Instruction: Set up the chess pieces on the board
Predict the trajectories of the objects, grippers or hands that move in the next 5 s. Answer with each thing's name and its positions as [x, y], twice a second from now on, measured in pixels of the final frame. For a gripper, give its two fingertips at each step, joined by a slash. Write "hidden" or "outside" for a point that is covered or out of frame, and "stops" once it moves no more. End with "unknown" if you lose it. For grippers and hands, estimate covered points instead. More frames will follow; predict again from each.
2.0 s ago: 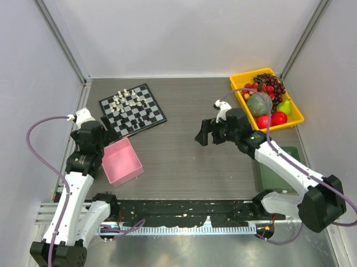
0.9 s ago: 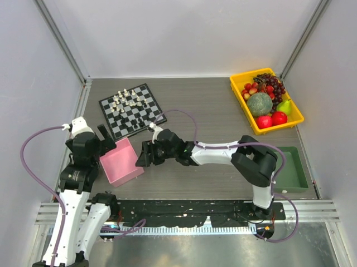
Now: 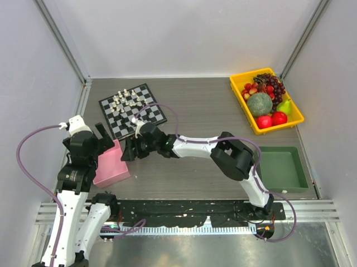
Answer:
chessboard: [132, 112] [132, 112] [132, 112] [132, 112] [132, 112] [132, 112] [132, 112] [132, 112] [132, 112] [136, 111] [147, 114]
black chess piece: [148, 118] [148, 118] hidden [148, 118] [148, 118] [148, 118] [148, 118] [148, 118] [148, 118] [151, 118] [162, 121]
black chess piece: [149, 114] [149, 114] hidden [149, 114] [149, 114] [149, 114] [149, 114] [149, 114] [149, 114] [152, 114] [163, 117]
black chess piece: [145, 106] [145, 106] [145, 106] [145, 106] [145, 106] [145, 106] [145, 106] [145, 106] [145, 106] [148, 105] [159, 108]
black pawn: [141, 108] [141, 108] [141, 108] [141, 108] [141, 108] [141, 108] [141, 108] [141, 108] [141, 108] [144, 108] [155, 111]
black pawn: [136, 108] [136, 108] [136, 108] [136, 108] [136, 108] [136, 108] [136, 108] [136, 108] [136, 108] [139, 108] [150, 110]
black pawn: [138, 115] [138, 115] [138, 115] [138, 115] [138, 115] [138, 115] [138, 115] [138, 115] [138, 115] [141, 114] [152, 117]
robot's left gripper: [86, 145]/[107, 136] [87, 145]/[107, 136] [86, 141]/[107, 132] [89, 141]/[109, 133] [89, 137]/[108, 127] [95, 128]/[111, 118] [102, 127]/[113, 115] [105, 124]/[114, 111] [107, 127]/[116, 114] [111, 126]/[121, 113] [123, 128]/[134, 117]
robot's right gripper: [122, 159]/[131, 156] [113, 158]/[121, 155] [133, 145]/[142, 144] [148, 131]/[156, 131] [159, 122]/[168, 122] [157, 111]/[165, 112] [155, 110]/[163, 111] [156, 110]/[164, 112] [155, 109]/[163, 111] [157, 109]/[165, 112] [169, 112]/[177, 115]

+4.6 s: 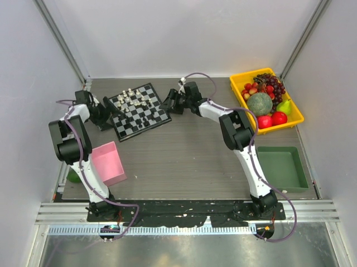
chessboard: [137, 111] [150, 117] [163, 132] [172, 142] [175, 146] stops
black chess piece: [152, 117] [165, 124] [179, 143] [187, 155] [190, 159] [190, 159] [190, 159] [190, 159] [190, 159] [190, 162] [190, 163]
black chess piece: [153, 113] [166, 120] [180, 137] [189, 149] [191, 154] [191, 154] hidden hidden hidden hidden hidden
black chess piece: [150, 105] [163, 111] [178, 127] [187, 138] [190, 142] [190, 142] hidden hidden hidden hidden hidden
black pawn: [145, 108] [158, 114] [173, 129] [181, 141] [184, 145] stops
black pawn: [140, 108] [153, 113] [167, 128] [176, 139] [178, 143] stops
black pawn: [142, 114] [155, 120] [168, 136] [176, 148] [179, 152] stops
robot's left gripper: [114, 126]/[123, 113] [126, 130]/[137, 120] [137, 145]/[151, 136] [146, 160]/[161, 154] [144, 159]/[159, 153] [131, 134]/[148, 129] [124, 143]/[141, 139] stops
robot's right gripper: [159, 109]/[167, 112] [172, 114]/[180, 118] [187, 134]/[195, 137] [200, 154]/[209, 157] [207, 151]/[216, 153] [198, 149]/[205, 148] [192, 156]/[198, 154] [190, 156]/[192, 156] [189, 158]/[191, 157] stops

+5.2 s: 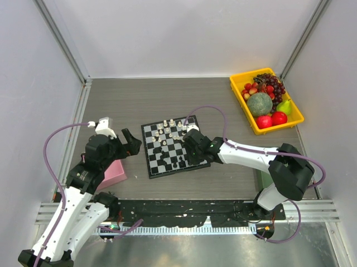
black chess piece: hidden hidden [191, 154] [191, 154] [191, 154] [193, 155] [196, 159] stops
robot's right gripper: [189, 161]/[191, 160] [184, 160]/[193, 157] [186, 139]/[204, 135] [188, 147]/[197, 145] [188, 151]/[195, 149] [191, 152]/[193, 151] [193, 158]/[195, 157] [195, 159]/[197, 159] [192, 157]/[199, 154] [187, 140]/[194, 138] [188, 141]/[193, 140]

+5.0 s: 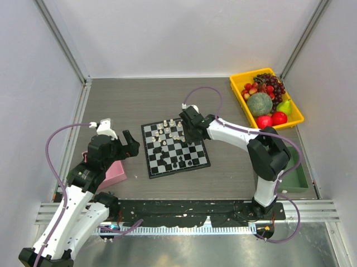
black chess piece: [190, 142] [191, 143] [200, 150] [202, 159] stops
robot's right gripper: [188, 140]/[193, 139] [189, 140]/[191, 140] [200, 147]/[202, 147] [202, 157]/[204, 156] [201, 158]/[203, 157] [197, 153]/[203, 152] [183, 149]/[189, 147] [178, 143]/[183, 142] [181, 144]/[185, 142] [182, 142]/[184, 141] [184, 143]/[185, 143]

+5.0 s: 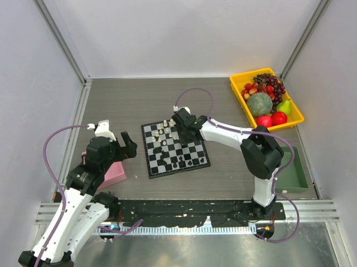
black pawn: [184, 145] [190, 148] [195, 151] [200, 154] stops
black pawn: [178, 143] [178, 143] [178, 143] [178, 143] [178, 143] [178, 143] [178, 143] [178, 143] [179, 143] [185, 148] [192, 153]
robot's right gripper: [183, 142]/[184, 142] [195, 146]/[197, 145] [200, 149]/[201, 149] [200, 152]/[201, 151] [191, 141]/[197, 139] [181, 140]/[186, 139] [178, 140]/[182, 139] [178, 140]/[180, 139] [178, 141]/[179, 141] [185, 146]/[186, 146] [192, 151]/[194, 151]

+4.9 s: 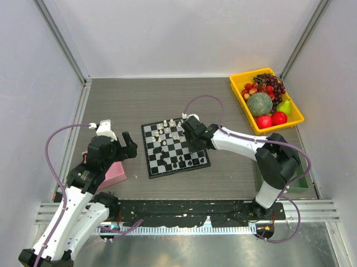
black pawn: [179, 152] [179, 152] [179, 152] [179, 152] [179, 152] [179, 152] [179, 152] [181, 151] [185, 153] [187, 156] [187, 156]
robot's right gripper: [191, 150]/[192, 149] [193, 152]/[194, 152] [194, 153]/[195, 153] [188, 150]/[194, 148] [179, 148]/[185, 147] [178, 150]/[182, 149] [178, 151]/[182, 150] [180, 150]/[182, 150] [184, 150]/[186, 150] [187, 154]/[189, 153] [186, 154]/[188, 154]

